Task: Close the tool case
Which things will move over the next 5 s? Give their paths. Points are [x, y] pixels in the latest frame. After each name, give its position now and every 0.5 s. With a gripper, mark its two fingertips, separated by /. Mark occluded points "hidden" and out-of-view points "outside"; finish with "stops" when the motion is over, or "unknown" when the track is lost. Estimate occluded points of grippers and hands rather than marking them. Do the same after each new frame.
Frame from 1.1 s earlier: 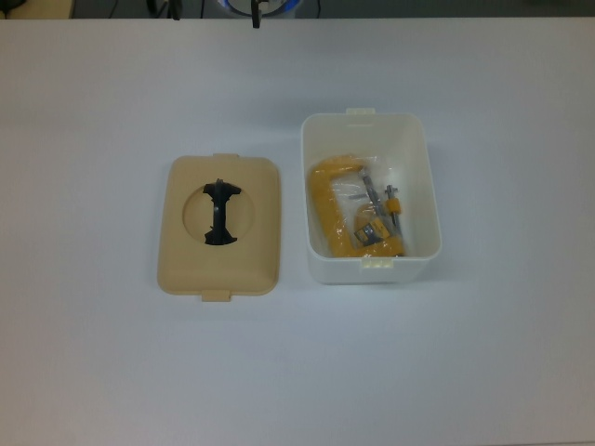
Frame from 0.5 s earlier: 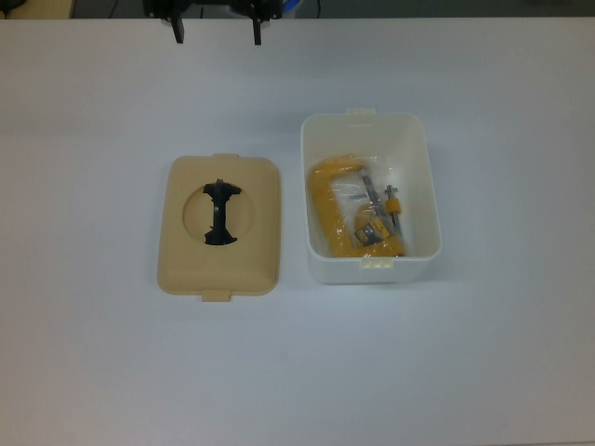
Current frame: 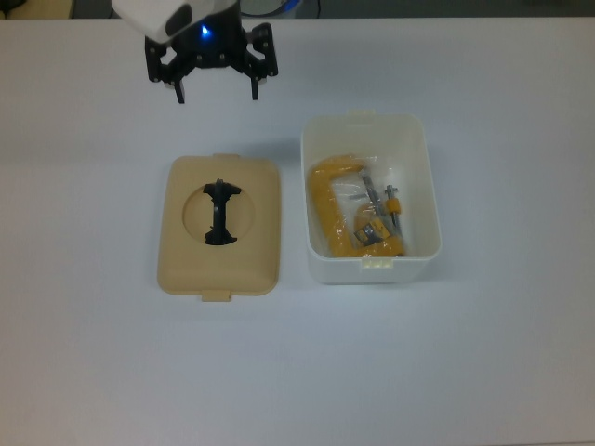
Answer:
tan lid with black handle: [219, 226] [219, 226] [219, 226] [220, 226] [216, 221] [205, 210] [214, 184] [254, 171] [332, 166] [351, 168] [360, 175]
gripper: [183, 96]/[251, 94] [191, 132]/[253, 129] [194, 175]/[248, 173] [206, 197]/[236, 195] [218, 205]/[225, 204] [203, 192]/[210, 192] [184, 148]/[192, 147] [248, 140]/[256, 140] [327, 133]/[335, 133] [348, 136]/[356, 136] [361, 143]/[369, 143]

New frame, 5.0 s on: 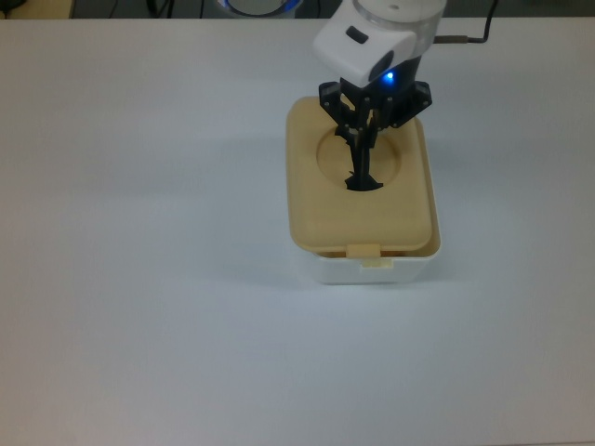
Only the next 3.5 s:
tan lid with black handle: [359, 174] [373, 186] stops
gripper: [359, 142]/[367, 142] [375, 157]/[383, 157] [379, 162]/[387, 162] [366, 162]/[388, 162] [337, 139]/[394, 138] [281, 71]/[353, 77] [240, 22]/[313, 33] [218, 22]/[290, 35]

